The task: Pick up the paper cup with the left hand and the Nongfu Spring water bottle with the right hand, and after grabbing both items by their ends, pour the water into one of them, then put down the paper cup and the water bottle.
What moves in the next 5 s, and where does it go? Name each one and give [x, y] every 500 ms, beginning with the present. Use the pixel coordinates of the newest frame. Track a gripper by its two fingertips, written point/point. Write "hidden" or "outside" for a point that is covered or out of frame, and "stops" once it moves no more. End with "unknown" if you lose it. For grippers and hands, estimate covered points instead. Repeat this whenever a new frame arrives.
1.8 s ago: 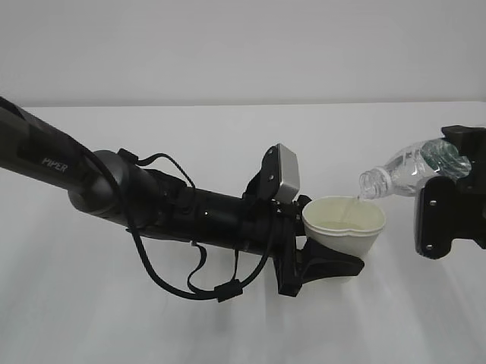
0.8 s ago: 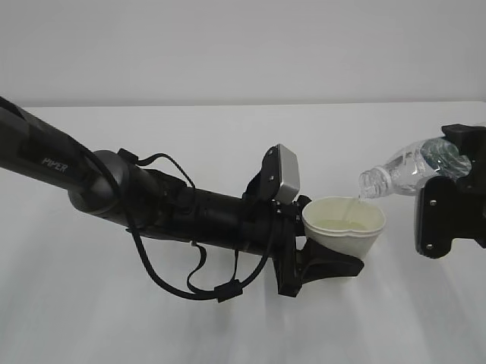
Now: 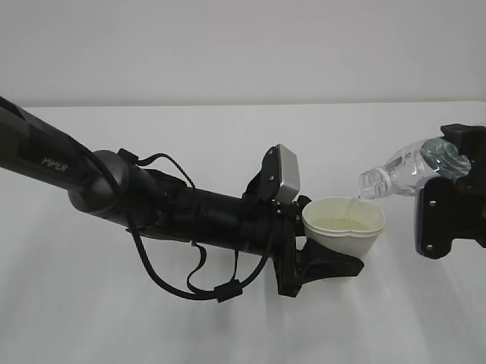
white paper cup: [342, 237] [342, 237] [342, 237] [342, 237] [342, 237] [342, 236] [342, 230] [341, 224] [339, 218] [336, 214] [332, 213]
clear water bottle with green label: [433, 162] [431, 162] [428, 163] [428, 163] [428, 163] [428, 160] [427, 151] [440, 133] [454, 116] [446, 135] [421, 153]
robot's left gripper: [353, 236]/[362, 264] [353, 236]/[362, 264] [353, 236]/[362, 264] [353, 236]/[362, 264] [353, 236]/[362, 264] [353, 236]/[362, 264] [353, 231]/[362, 259] [352, 224]/[363, 250] [348, 212]/[361, 238] [347, 212]/[360, 237] [339, 208]/[352, 232]
robot's right gripper: [449, 165]/[451, 132] [448, 165]/[450, 131] [444, 165]/[446, 132] [444, 165]/[445, 132] [444, 165]/[445, 132] [443, 165]/[447, 131] [438, 165]/[452, 131] [430, 161]/[460, 136] [428, 138]/[466, 127] [410, 161]/[445, 159] [389, 170]/[421, 168]

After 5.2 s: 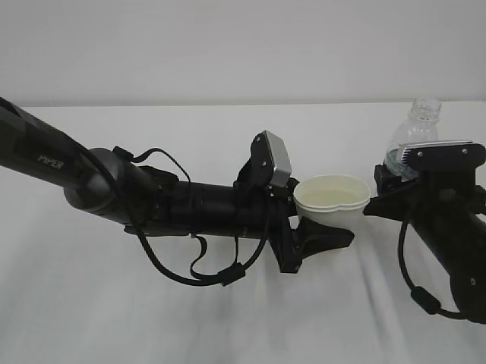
white paper cup: [330, 212] [330, 214] [330, 215] [330, 216] [330, 215] [329, 208] [325, 203] [310, 194] [279, 184] [245, 183] [210, 181]
clear water bottle with green label: [409, 157] [394, 167] [393, 169] [391, 170] [391, 172] stops
robot's left gripper: [340, 210]/[352, 235] [340, 211]/[352, 237] [339, 213]/[351, 239] [339, 213]/[351, 239] [339, 213]/[351, 239] [338, 208]/[351, 233] [333, 202]/[347, 224] [318, 193]/[332, 213] [286, 180]/[300, 198] [238, 167]/[250, 180] [203, 172]/[216, 185]
robot's right gripper: [380, 176]/[410, 173] [367, 185]/[396, 183] [365, 186]/[393, 185] [360, 186]/[397, 185] [361, 179]/[401, 179] [371, 184]/[414, 181] [381, 206]/[425, 201] [387, 216]/[431, 209] [388, 220]/[433, 213] stops

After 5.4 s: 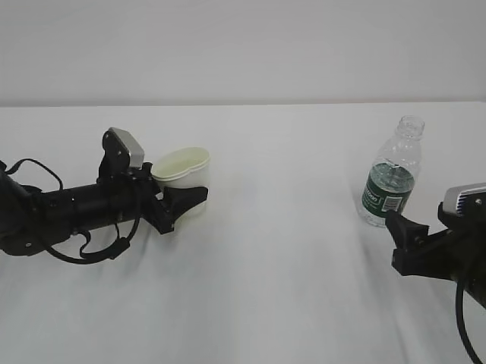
white paper cup: [183, 180] [177, 183] [172, 184] [170, 182] [163, 174] [161, 173] [162, 177] [163, 178] [164, 179] stops
robot's left gripper: [191, 177]/[204, 191] [180, 182]/[194, 196] [179, 180]/[193, 195] [177, 178]/[191, 192] [168, 169]/[184, 181] [165, 168]/[181, 179] [166, 172]/[182, 183] [166, 173]/[182, 184] [168, 175]/[184, 187] stops

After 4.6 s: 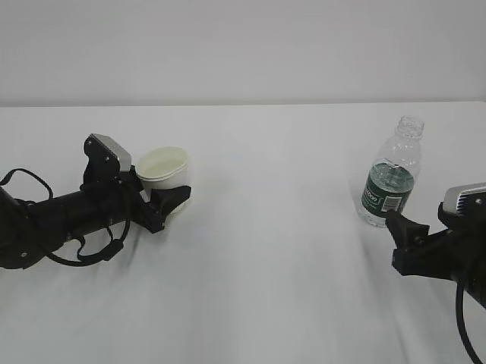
robot's left gripper: [168, 174]/[187, 189] [166, 173]/[187, 189] [163, 181]/[187, 198] [148, 196]/[173, 211] [115, 156]/[146, 169] [75, 82]/[112, 92] outside/[37, 43] outside stops
robot's right gripper: [390, 219]/[435, 213] [390, 219]/[435, 213] [390, 219]/[435, 213] [392, 215]/[437, 209] [412, 172]/[460, 167] [450, 137]/outside outside outside outside outside outside

